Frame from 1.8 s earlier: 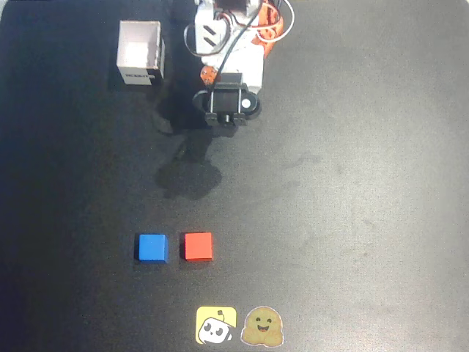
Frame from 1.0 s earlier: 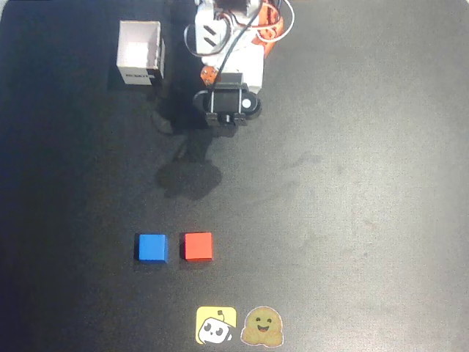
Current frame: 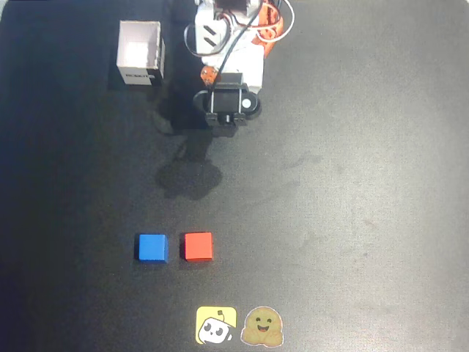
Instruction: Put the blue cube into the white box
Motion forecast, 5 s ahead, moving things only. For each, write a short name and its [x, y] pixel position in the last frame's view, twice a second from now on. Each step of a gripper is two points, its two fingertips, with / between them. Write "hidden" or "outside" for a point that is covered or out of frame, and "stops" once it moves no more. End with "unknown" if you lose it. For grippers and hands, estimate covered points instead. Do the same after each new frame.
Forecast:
robot gripper: [226, 117]/[234, 117] [226, 117]/[234, 117] [193, 161]/[203, 162] [160, 212]/[171, 214] [142, 229]/[161, 231] [138, 237]/[163, 239] [137, 244]/[167, 246] [141, 247]/[173, 249] [141, 251]/[174, 253] [143, 250]/[178, 252] [146, 245]/[176, 248]

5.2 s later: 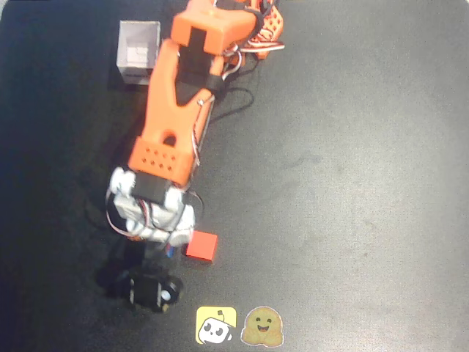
blue cube: [160, 244] [137, 203] hidden hidden hidden hidden [135, 31] [139, 43] [144, 55] hidden [144, 58]
robot gripper: [146, 243]/[174, 246] [122, 208]/[152, 213] [110, 125]/[142, 133] [126, 50]/[155, 62] [129, 25]/[155, 41] [123, 21]/[146, 39] [122, 20]/[143, 40] [122, 19]/[144, 41] [122, 19]/[144, 41] [140, 73]/[153, 83] [192, 112]/[200, 114]

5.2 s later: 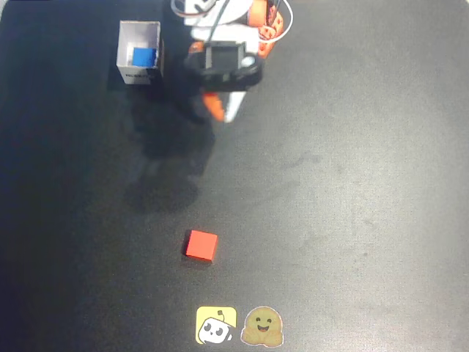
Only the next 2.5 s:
robot gripper: [221, 120]/[228, 121] [234, 105]/[241, 106] [232, 115]/[240, 116] [223, 117]/[231, 118] stops

